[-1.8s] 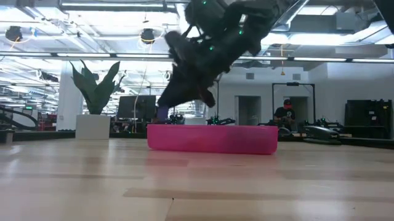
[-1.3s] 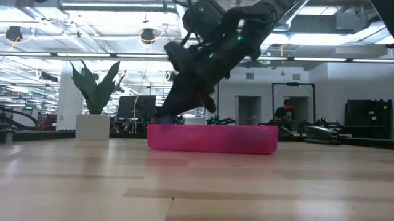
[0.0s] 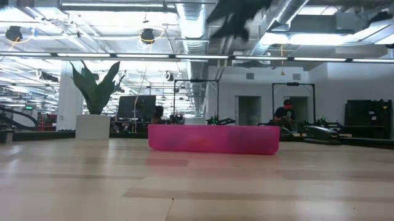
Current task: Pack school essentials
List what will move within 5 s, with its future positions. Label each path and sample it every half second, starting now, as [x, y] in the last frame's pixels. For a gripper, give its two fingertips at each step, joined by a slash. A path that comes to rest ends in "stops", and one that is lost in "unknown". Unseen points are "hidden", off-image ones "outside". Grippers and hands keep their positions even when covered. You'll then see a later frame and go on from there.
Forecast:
pink translucent pencil case: [214, 139] [214, 139] [214, 139] [214, 139] [214, 139] [227, 139] [260, 136] [271, 132] [265, 129] [258, 128] [257, 128]
small purple sharpener: [172, 140] [172, 140] [172, 140] [172, 140] [172, 140] [182, 141] [245, 146] [277, 149] [272, 148] [269, 148] [274, 148]
robot's left gripper: outside outside [153, 44]/[154, 38] [150, 110]/[150, 109] [155, 121]/[155, 121] [158, 121]/[158, 121] [159, 121]/[159, 121] [186, 95]/[186, 95] [192, 86]/[192, 86] [193, 84]/[193, 84] [194, 82]/[194, 82]
robot's right gripper: [208, 19]/[212, 35] [274, 45]/[286, 53] [276, 110]/[290, 118] [260, 128]/[273, 138] [254, 135]/[266, 145] [255, 135]/[258, 137] [249, 122]/[250, 123] [247, 106]/[248, 106] [244, 99]/[244, 100] [240, 93]/[241, 94] [246, 79]/[250, 87]

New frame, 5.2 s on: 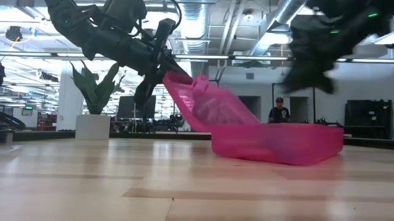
pink translucent pencil case: [259, 128] [259, 141] [264, 134] [269, 128] [251, 130] [227, 133] [215, 134] [211, 135] [219, 134] [222, 134] [224, 135]
small purple sharpener: [279, 149] [279, 149] [290, 149] [301, 149] [272, 148] [232, 147] [214, 147] [211, 149] [207, 149] [195, 148] [181, 145]
robot's left gripper: [194, 82]/[194, 82] [181, 101]/[181, 101] [174, 143]/[174, 143] [220, 101]/[220, 101] [231, 90]/[231, 90] [222, 101]/[222, 101] [226, 120]/[226, 120] [222, 86]/[222, 86] [146, 122]/[146, 122] [164, 138]/[164, 138] [155, 144]/[155, 144]
robot's right gripper: [281, 89]/[285, 96] [393, 132]/outside [379, 159]/[386, 163] [352, 153]/[358, 158] [304, 146]/[310, 152] [261, 123]/[266, 129] [257, 90]/[262, 94] [259, 130]/[265, 133] [256, 100]/[261, 103] [266, 138]/[270, 139] [288, 140]/[292, 142]

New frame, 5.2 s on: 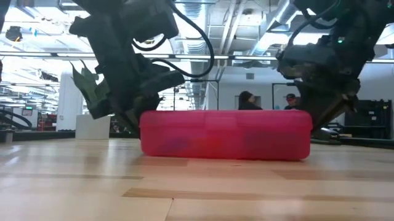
pink translucent pencil case: [225, 135] [218, 135] [211, 134] stops
robot's left gripper: [156, 144]/[156, 144] [152, 111]/[152, 111] [146, 70]/[146, 70] [179, 44]/[179, 44] outside outside outside [91, 21]/[91, 21] [91, 36]/[91, 36] [94, 42]/[94, 42] [94, 42]/[94, 42]
robot's right gripper: [290, 141]/[294, 143] [288, 96]/[291, 100] [280, 80]/[283, 85] [233, 83]/[236, 88] outside outside [331, 6]/[328, 12] [325, 23]/[321, 29] [321, 45]/[317, 50] [319, 53]/[316, 58] [319, 54]/[316, 59]

